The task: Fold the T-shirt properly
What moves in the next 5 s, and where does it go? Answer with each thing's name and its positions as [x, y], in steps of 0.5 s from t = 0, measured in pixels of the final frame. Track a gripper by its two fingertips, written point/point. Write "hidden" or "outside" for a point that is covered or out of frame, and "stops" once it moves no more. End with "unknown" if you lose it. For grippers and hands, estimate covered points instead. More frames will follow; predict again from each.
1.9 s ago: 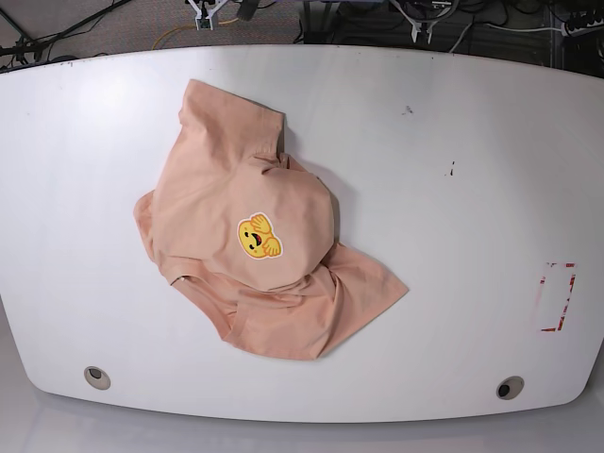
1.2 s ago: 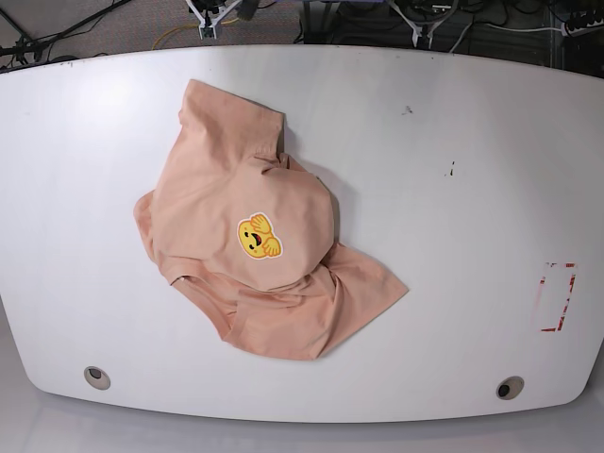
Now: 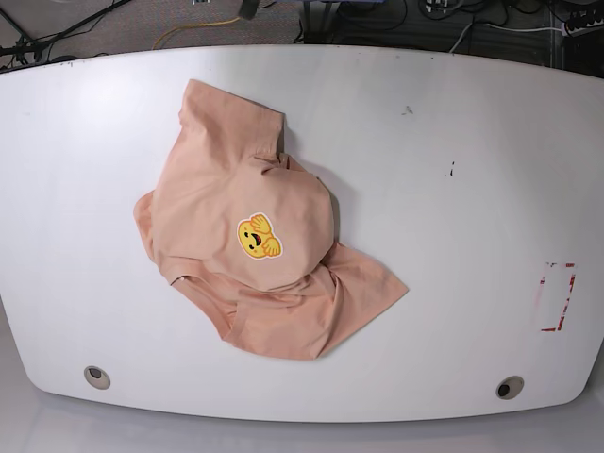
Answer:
peach T-shirt with emoji print: [257, 236] [257, 236] [257, 236] [257, 236] [257, 236] [257, 236] [257, 236] [258, 235] [263, 224] [267, 204] [271, 183]
robot's left gripper: outside outside outside [511, 45]/[482, 42] [512, 78]/[483, 75] [515, 103]/[485, 102] [513, 150]/[484, 150] [516, 174]/[486, 175] [514, 187]/[485, 188] [510, 209]/[482, 211] [449, 206]/[421, 197]
robot's right gripper: outside outside outside [217, 11]/[181, 13] [217, 95]/[181, 97] [190, 195]/[152, 199] [165, 266]/[132, 266] [170, 258]/[142, 253] [181, 216]/[179, 216] [195, 143]/[193, 144] [205, 158]/[175, 160]

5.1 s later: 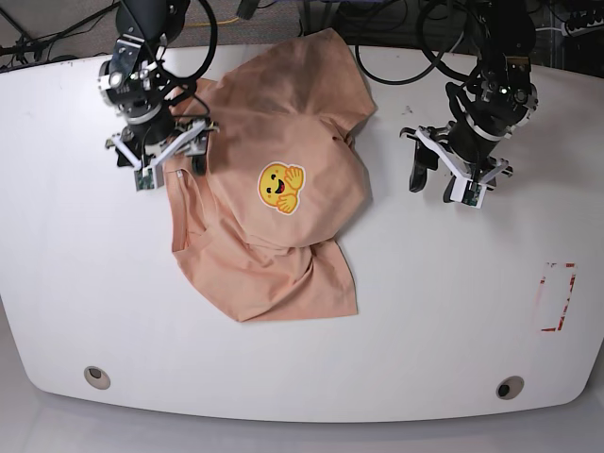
peach T-shirt with emoji print: [272, 179] [272, 179] [272, 179] [272, 179] [261, 186] [250, 192] [247, 193] [240, 193] [265, 228] [304, 279] [238, 311]
robot's left gripper: [446, 203]/[418, 194] [448, 188]/[421, 179] [449, 182]/[422, 173] [446, 181]/[419, 172] [422, 165]/[397, 154] [384, 177]/[361, 161] [347, 192]/[328, 173] [312, 183]/[312, 182] [389, 239]/[388, 239] [489, 307]/[489, 307] [553, 372]/[552, 372]
robot's right gripper: [201, 175]/[165, 177] [181, 255]/[145, 255] [205, 265]/[173, 266] [202, 266]/[202, 266] [166, 315]/[165, 315] [179, 334]/[178, 334] [182, 332]/[181, 333] [183, 326]/[182, 327] [161, 361]/[160, 361] [160, 421]/[159, 421] outside

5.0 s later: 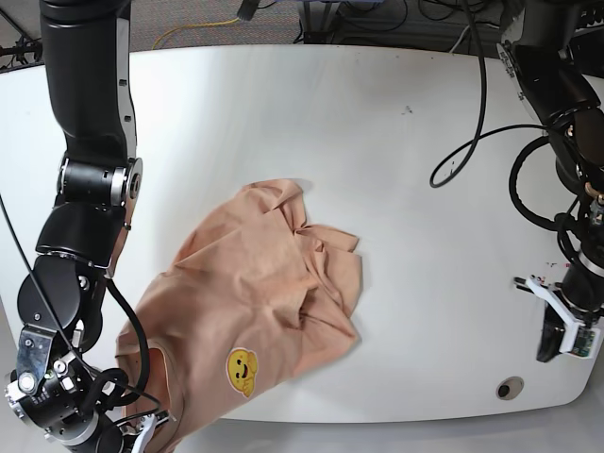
peach T-shirt with emoji print: [238, 311] [230, 308] [236, 302] [236, 302] [234, 301] [258, 306] [302, 316] [339, 358] [349, 383] [342, 310] [335, 238]
robot's left gripper: [553, 372]/[552, 372] [457, 295]/[421, 277] [372, 267]/[342, 251] [325, 281]/[297, 273] [306, 275]/[305, 275] [370, 286]/[369, 286] [481, 311]/[480, 311] [566, 369]/[564, 369] [593, 368]/[591, 368] [554, 273]/[553, 273] [554, 220]/[553, 219]
robot's right gripper: outside outside [156, 438]/[155, 438] [158, 431]/[157, 431] [155, 428]/[154, 428] [132, 421]/[131, 422] [124, 449]/[123, 449] outside outside [130, 321]/[129, 322] [122, 250]/[122, 251]

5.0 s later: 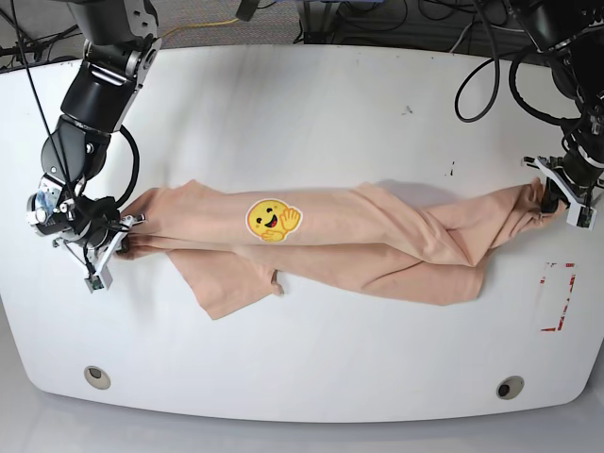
peach T-shirt with emoji print: [335, 238] [338, 224] [339, 219] [338, 217] [339, 217] [339, 217] [339, 219] [341, 239] [345, 289] [346, 375] [329, 415]
robot's left gripper: [554, 220]/[553, 219] [563, 178]/[538, 171] [574, 232]/[544, 224] [529, 278]/[502, 272] [487, 293]/[462, 292] [473, 288]/[448, 289] [448, 287]/[447, 288] [483, 313]/[482, 313] [539, 373]/[538, 373] outside outside
robot's right gripper: [122, 250]/[122, 251] [143, 214]/[142, 214] [136, 203]/[135, 203] [140, 207]/[139, 207] [146, 212]/[145, 212] [144, 212]/[143, 212] [144, 212]/[143, 212] [136, 226]/[135, 227] [109, 329]/[107, 329] outside outside

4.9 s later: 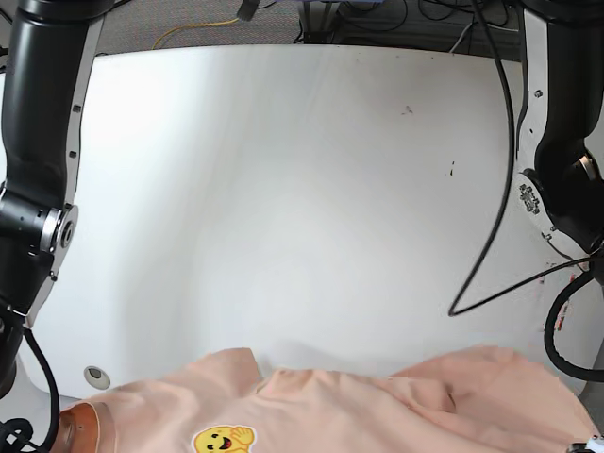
peach T-shirt with emoji print: [335, 432] [307, 346] [316, 245] [324, 223] [328, 202] [331, 180] [332, 171] [333, 171] [333, 170] [333, 170] [329, 175]
robot's left gripper: outside [544, 415]/[543, 415] [510, 276]/[509, 275] [508, 221]/[508, 220] [528, 202]/[527, 202] [536, 195]/[535, 195] [536, 195]/[536, 195] [535, 195]/[534, 195] [534, 194]/[534, 194] [535, 194]/[534, 194] [528, 204]/[527, 204]
robot's right gripper: outside [73, 391]/[72, 391] [114, 245]/[113, 245] [144, 187]/[142, 187] [172, 129]/[171, 129] [189, 87]/[189, 88] [215, 73]/[197, 87] [222, 79]/[210, 84] [201, 96]/[189, 99] [196, 103]/[195, 103] [203, 74]/[203, 74]

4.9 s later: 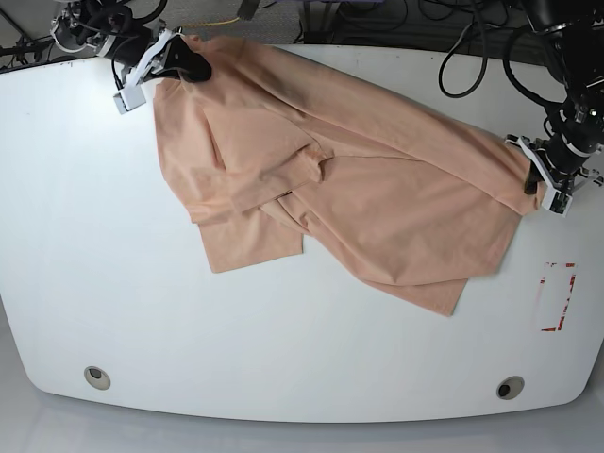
peach T-shirt with emoji print: [332, 171] [314, 193] [295, 216] [295, 274] [303, 333] [305, 359] [307, 360] [307, 278] [307, 235] [309, 213] [316, 200]
robot's left gripper: [533, 202]/[532, 202] [497, 241]/[496, 241] [468, 276]/[467, 276] [487, 345]/[486, 345] [545, 449]/[544, 449] outside [556, 445]/[555, 444] [528, 339]/[527, 338] [518, 228]/[517, 228] [513, 184]/[512, 184] [512, 173]/[511, 173]
robot's right gripper: [204, 81]/[204, 81] [151, 128]/[151, 129] [111, 223]/[111, 223] [94, 307]/[93, 307] [63, 418]/[62, 418] outside [47, 401]/[47, 402] [84, 285]/[83, 285] [93, 206]/[93, 207] [112, 141]/[112, 142] [137, 121]/[115, 125]

